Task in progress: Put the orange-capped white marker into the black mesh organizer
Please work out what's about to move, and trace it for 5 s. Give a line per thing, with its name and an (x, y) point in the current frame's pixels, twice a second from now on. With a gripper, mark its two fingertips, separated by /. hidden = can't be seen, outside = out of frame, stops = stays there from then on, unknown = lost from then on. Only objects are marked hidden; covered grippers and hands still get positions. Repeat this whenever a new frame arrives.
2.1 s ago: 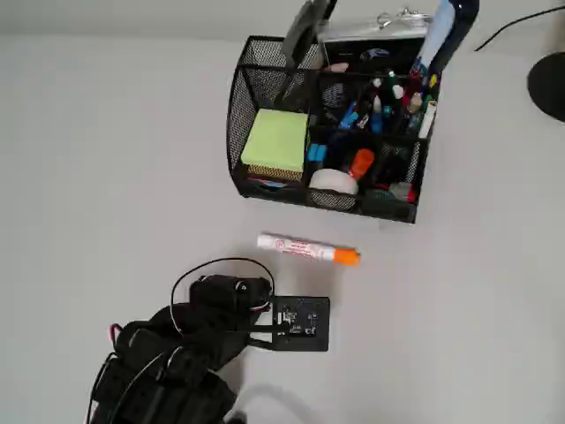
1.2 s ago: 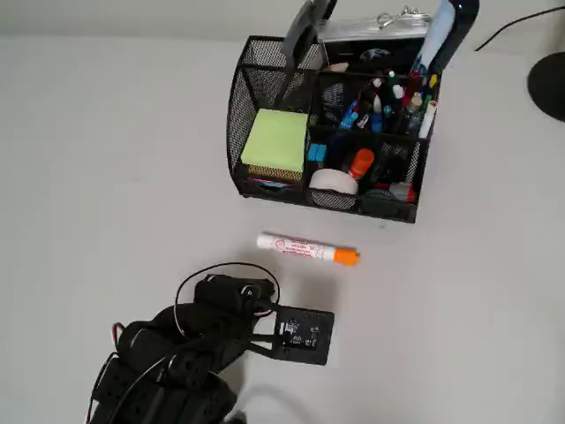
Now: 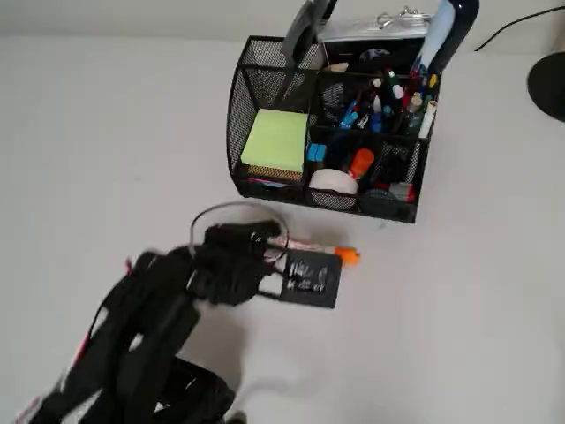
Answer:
orange-capped white marker: (308, 249) (308, 249) (312, 256) (309, 187) (317, 117) (343, 74) (353, 70) (346, 95) (342, 105) stops
gripper: (272, 261)/(277, 238) (296, 263)/(307, 241) (306, 265)/(312, 256) (300, 227)/(301, 216) (333, 94)/(325, 82) (367, 24)/(355, 15) (382, 67)/(372, 59) (373, 94)/(321, 59) (383, 134)/(333, 81) (306, 229)/(307, 227) (259, 295)/(259, 295)

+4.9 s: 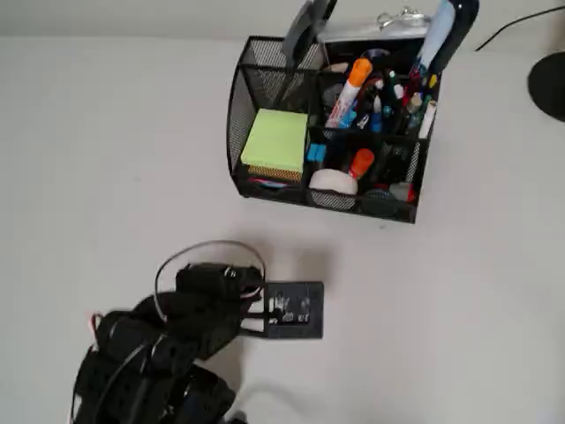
gripper: (258, 288)/(258, 288) (261, 309)/(261, 309) stops

